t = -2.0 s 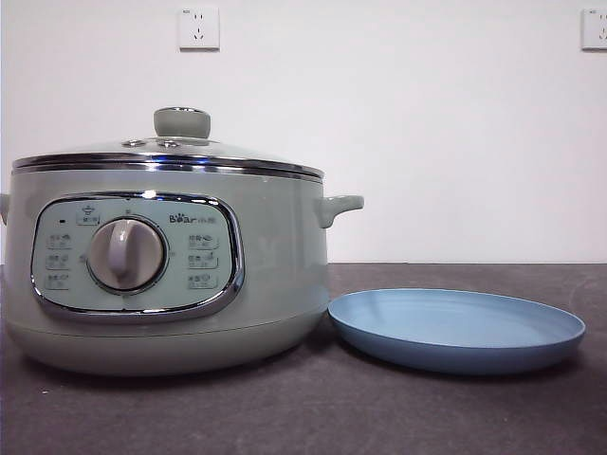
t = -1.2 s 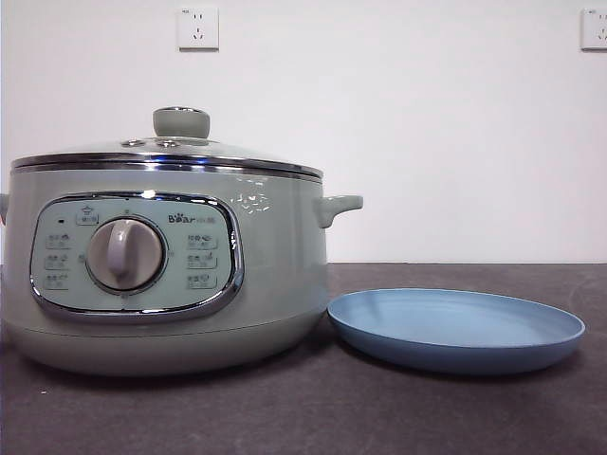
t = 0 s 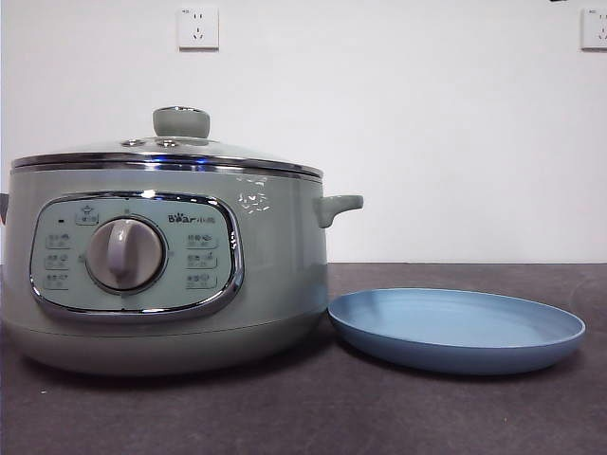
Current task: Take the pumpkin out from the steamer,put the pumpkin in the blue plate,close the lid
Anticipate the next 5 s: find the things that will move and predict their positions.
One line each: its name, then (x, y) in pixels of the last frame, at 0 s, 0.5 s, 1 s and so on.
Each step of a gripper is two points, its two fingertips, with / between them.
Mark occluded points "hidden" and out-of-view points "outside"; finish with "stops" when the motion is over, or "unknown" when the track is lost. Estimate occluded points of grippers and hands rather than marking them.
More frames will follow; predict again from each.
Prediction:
glass steamer lid: (169, 151) (169, 151) (169, 151) (169, 151) (169, 151) (145, 61) hidden hidden hidden hidden hidden
small orange pumpkin: hidden hidden hidden hidden hidden hidden hidden hidden hidden (200, 173) (363, 25)
left gripper: outside (119, 17)/(181, 2) (163, 107)/(231, 82) (165, 134)/(213, 126) (167, 138)/(210, 134) (136, 36)/(181, 29) outside outside outside outside outside
right gripper: outside (488, 0)/(562, 20) (490, 0)/(564, 27) (490, 0)/(564, 27) (489, 0)/(563, 26) (452, 0)/(525, 19) (328, 0)/(404, 27) (215, 38)/(296, 81) (143, 186)/(218, 197) (149, 191)/(225, 182) (311, 25)/(402, 20)

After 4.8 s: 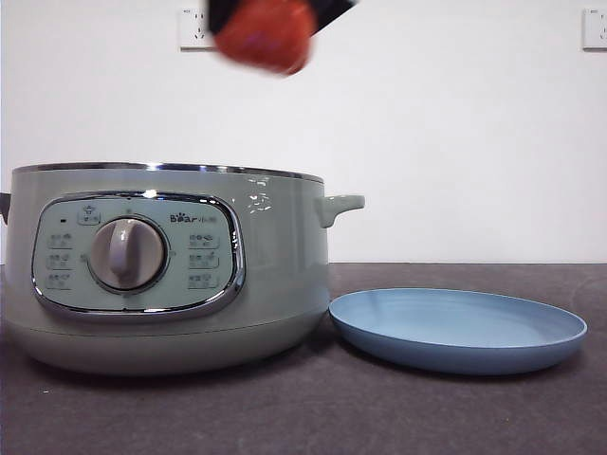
glass steamer lid: hidden hidden hidden hidden (119, 17) (156, 88) (162, 135) (162, 143) (164, 143) (166, 147) (168, 151)
small orange pumpkin: (265, 34) (479, 19) (451, 209) (459, 266) (466, 304) stops
left gripper: outside outside outside outside outside (148, 59)/(196, 56) (160, 114)/(205, 113) (160, 128)/(206, 126) (161, 128)/(207, 126) (164, 134)/(208, 131) (165, 137)/(209, 135)
right gripper: (213, 34)/(302, 38) (424, 19)/(519, 4) (394, 217)/(487, 202) (402, 256)/(493, 248) (414, 227)/(504, 232) (449, 58)/(534, 81) (479, 0)/(558, 25) stops

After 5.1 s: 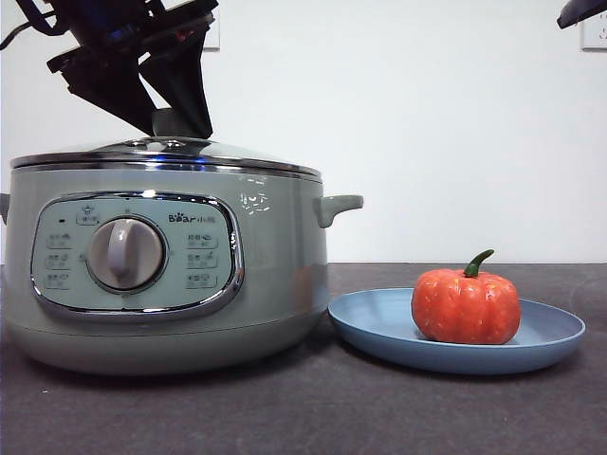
left gripper: (165, 137)/(209, 136) (166, 136)/(209, 134) (153, 85)/(202, 74) (136, 51)/(181, 22) (82, 61)/(95, 0) (79, 58)/(87, 0) outside outside outside outside outside
right gripper: (480, 0)/(559, 25) (480, 0)/(559, 25) (479, 3)/(563, 32) (475, 3)/(552, 37) (531, 0)/(549, 75) (574, 0)/(560, 90) (584, 0)/(563, 94) stops

